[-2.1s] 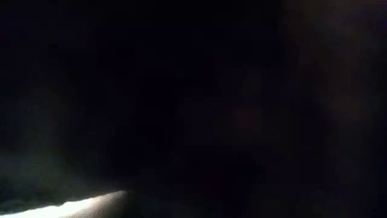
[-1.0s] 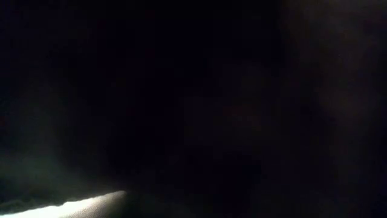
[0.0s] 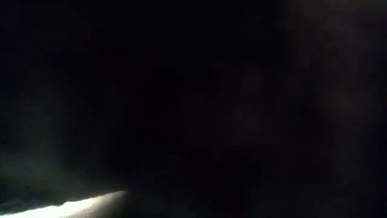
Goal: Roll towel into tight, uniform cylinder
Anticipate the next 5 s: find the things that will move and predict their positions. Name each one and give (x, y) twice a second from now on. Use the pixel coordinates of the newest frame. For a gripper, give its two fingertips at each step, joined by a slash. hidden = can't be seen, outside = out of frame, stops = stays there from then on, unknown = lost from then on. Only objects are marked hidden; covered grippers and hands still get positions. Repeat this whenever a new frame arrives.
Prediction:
gray towel: (193, 108) (193, 108) (193, 108) (193, 108) (193, 108) (193, 108) (193, 108) (193, 108) (193, 108) (192, 109) (175, 111)

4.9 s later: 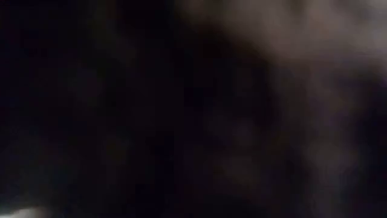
gray towel: (191, 109) (112, 118) (151, 103) (190, 88) (240, 90) (297, 104) (299, 106) (264, 101) (229, 96) (197, 106) (166, 126)
left gripper: outside outside outside (144, 80)/(145, 73) (166, 82)/(168, 75) (203, 84)/(206, 77) (209, 81)/(212, 74) (193, 73)/(196, 68) (176, 65)/(181, 62) (133, 71)/(138, 68) (70, 86)/(76, 81)

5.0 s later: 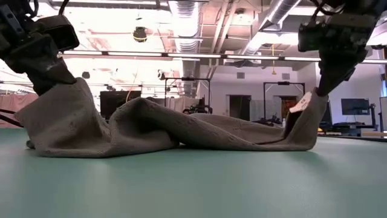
gray towel: (166, 126) (169, 129) (172, 133) (172, 133) (172, 133) (172, 126) (173, 123) (174, 121) (175, 120) (179, 118) (202, 107)
left gripper: (70, 86)/(76, 81) (79, 82)/(90, 79) (89, 77)/(104, 77) (114, 97)/(126, 92) (125, 112)/(135, 103) (150, 74)/(156, 69) (162, 59)/(167, 55) (169, 52)/(173, 49) (175, 48)/(178, 46) (176, 51)/(180, 48) (182, 49)/(186, 46)
right gripper: (318, 95)/(323, 96) (321, 93)/(326, 94) (323, 92)/(328, 93) (322, 91)/(327, 93) (321, 91)/(327, 93) (317, 89)/(322, 90) (273, 74)/(277, 76) (219, 56)/(224, 58) (177, 45)/(184, 47) (187, 46)/(200, 50) (204, 5)/(213, 7)

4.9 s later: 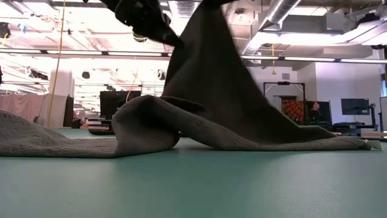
gray towel: (193, 109) (229, 100) (241, 102) (248, 103) (248, 101) (246, 85) (213, 73) (200, 75) (202, 83) (200, 101) (197, 120)
left gripper: (181, 48)/(184, 45) (187, 57)/(190, 53) (195, 75)/(200, 70) (193, 94)/(202, 89) (181, 109)/(192, 104) (171, 65)/(177, 62) outside outside (129, 25)/(137, 22) (120, 62)/(128, 58) (108, 107)/(116, 104)
right gripper: (204, 5)/(213, 7) outside outside outside outside outside outside outside outside outside (351, 72)/(358, 73)

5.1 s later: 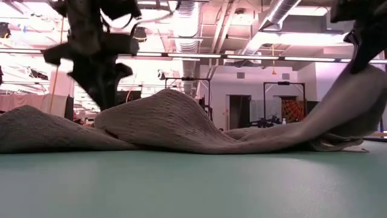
gray towel: (197, 124) (197, 124) (197, 107) (228, 80) (216, 118) (211, 130) (210, 133) (209, 136) (213, 119) (219, 91) (233, 107)
left gripper: (106, 116)/(114, 113) (99, 124)/(104, 122) (131, 67)/(136, 64) outside (44, 99)/(50, 96) (38, 104)/(44, 101) (31, 110)/(38, 108) (24, 116)/(31, 114) (67, 75)/(73, 74) (107, 33)/(112, 31) outside
right gripper: (351, 72)/(358, 73) (351, 76)/(358, 76) (314, 38)/(320, 40) outside (370, 48)/(376, 48) outside outside outside (352, 13)/(360, 15) outside outside

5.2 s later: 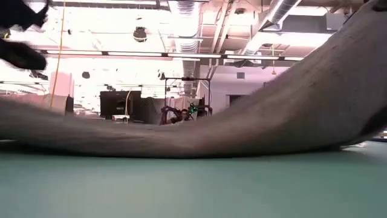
gray towel: (239, 118) (233, 125) (233, 134) (233, 134) (235, 127) (235, 93) (225, 71) (231, 74) (242, 73) (243, 72) (236, 71)
left gripper: outside outside outside outside outside outside outside (118, 3)/(122, 2) (127, 6)/(132, 4) (133, 8)/(138, 6) outside

